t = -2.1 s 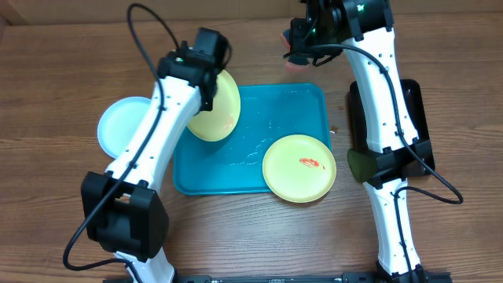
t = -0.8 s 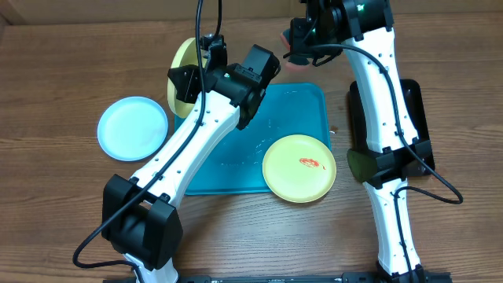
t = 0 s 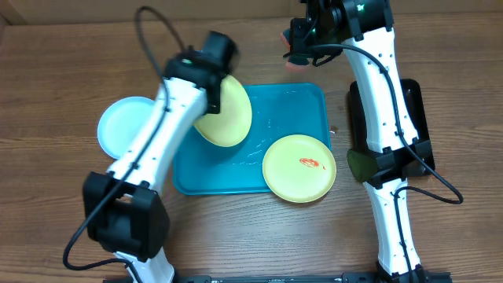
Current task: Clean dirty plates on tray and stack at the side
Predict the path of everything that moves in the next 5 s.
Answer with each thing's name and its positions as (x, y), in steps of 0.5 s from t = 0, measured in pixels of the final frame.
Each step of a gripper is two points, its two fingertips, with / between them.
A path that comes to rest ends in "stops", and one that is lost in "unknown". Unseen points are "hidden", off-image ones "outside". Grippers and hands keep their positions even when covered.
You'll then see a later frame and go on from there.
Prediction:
yellow plate: (221, 110) (172, 103) (132, 122) (133, 127) stops
yellow plate: (299, 168) (299, 168) (299, 168) (299, 168) (299, 168) (299, 168) (301, 168) (304, 168) (302, 166) (290, 157) (256, 133)
robot's left gripper: (187, 105)/(187, 105) (131, 116)/(131, 116) (106, 143)/(106, 143) (105, 154)/(115, 143) (156, 119)/(171, 113) (250, 131)/(264, 131) (268, 156)/(276, 156) (266, 159)/(273, 159) (269, 164)/(269, 164) (258, 157)/(258, 157) (222, 127)/(222, 127)

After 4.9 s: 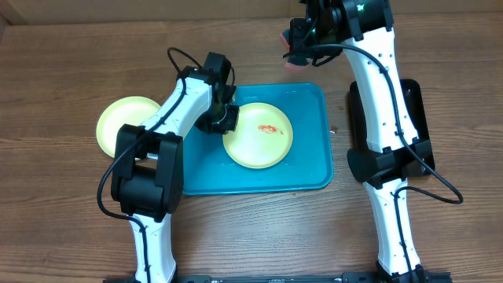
yellow plate: (258, 135) (249, 123) (249, 123) (254, 125) stops
pink and green sponge: (295, 50) (294, 63) (294, 63) (294, 63) (288, 77) (280, 95) (273, 114) (271, 126) (257, 127) (261, 130) (275, 123)
robot's left gripper: (226, 132)/(227, 132) (214, 106)/(224, 110) (211, 126)/(224, 125) (222, 136)/(224, 135) (225, 124)/(226, 124) (218, 126)/(218, 126) (221, 129)/(221, 129) stops
robot's right gripper: (296, 55)/(296, 55) (295, 66)/(295, 66) (295, 66)/(295, 66) (295, 66)/(295, 66) (291, 68)/(291, 68) (281, 100)/(281, 100) (272, 119)/(272, 119) (278, 126)/(278, 126) (244, 133)/(244, 133) (267, 128)/(267, 128) (279, 120)/(279, 120)

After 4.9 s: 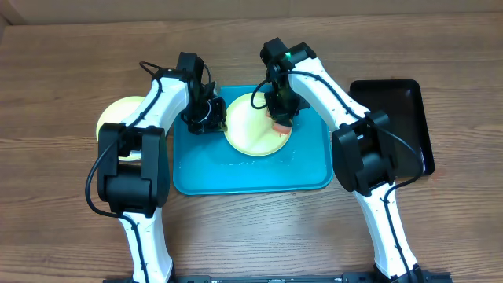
yellow plate: (258, 124) (247, 128) (242, 127) (243, 122) (243, 117) (244, 120) (246, 123) (251, 126) (251, 127) (230, 118) (208, 109)
pink and green sponge: (279, 120) (260, 135) (256, 133) (260, 121) (265, 108) (259, 114) (253, 120) (254, 124) (261, 122) (288, 98) (316, 73)
robot's left gripper: (224, 129)/(224, 129) (211, 127)/(211, 127) (211, 127)/(211, 127) (210, 127)/(210, 127) (211, 128)/(211, 128) (214, 129)/(214, 129) (214, 129)/(214, 129) (225, 136)/(225, 135) (223, 135)/(224, 135) (205, 130)/(205, 130) (175, 110)/(175, 110)
robot's right gripper: (284, 119)/(284, 119) (261, 138)/(261, 138) (237, 151)/(237, 151) (241, 123)/(241, 123) (269, 108)/(269, 108) (271, 124)/(271, 124) (251, 120)/(251, 120) (252, 122)/(252, 122) (255, 122)/(255, 122) (303, 74)/(303, 74) (316, 73)/(316, 73)

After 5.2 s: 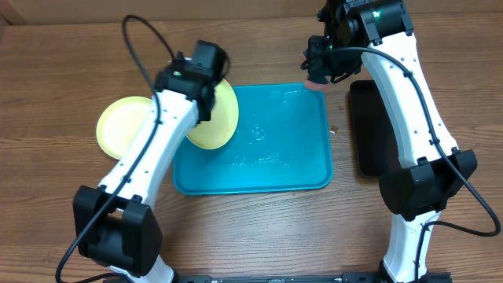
yellow plate: (210, 111) (205, 104) (200, 97) (193, 89) (184, 80) (175, 74) (180, 67) (182, 88) (141, 111) (127, 130) (127, 128)
robot's left gripper: (177, 108)/(177, 108) (179, 100)/(179, 100) (180, 94)/(180, 94) (171, 89)/(171, 89) (159, 87)/(159, 87) (151, 84)/(151, 84) (154, 80)/(155, 80) (150, 100)/(151, 100) (100, 134)/(100, 133) (104, 157)/(104, 157) (103, 155)/(103, 155)

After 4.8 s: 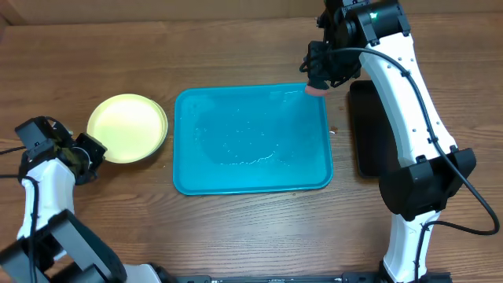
pink and green sponge: (316, 78) (316, 78) (319, 82) (375, 86) (391, 107) (391, 121) (391, 129) stops
robot's left gripper: (101, 154)/(101, 154) (102, 153)/(104, 150) (109, 146)/(116, 137) (136, 98)/(152, 91) (146, 95)/(181, 87) stops
robot's right gripper: (316, 77)/(316, 77) (316, 77)/(316, 77) (317, 80)/(317, 80) (372, 85)/(372, 86) (396, 103)/(396, 103) (391, 127)/(392, 127) (377, 109)/(414, 110) (391, 83)/(436, 82) (394, 95)/(443, 98) (402, 66)/(457, 64) (396, 105)/(454, 100)

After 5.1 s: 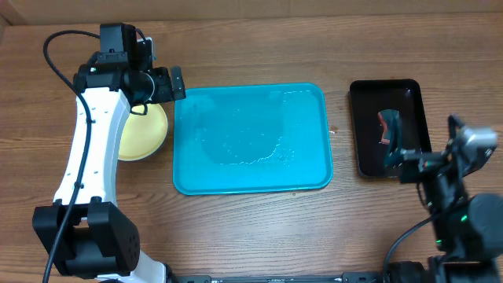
robot's left gripper: (144, 95)/(182, 87) (144, 95)/(182, 87) (144, 95)/(182, 87) (144, 95)/(182, 87) (144, 97)/(182, 88) (99, 77)/(150, 72) (111, 143)/(160, 140) (124, 162)/(169, 160) (130, 167)/(174, 166) stops
robot's right gripper: (390, 118)/(444, 114) (372, 152)/(418, 147) (363, 160)/(405, 156) stops

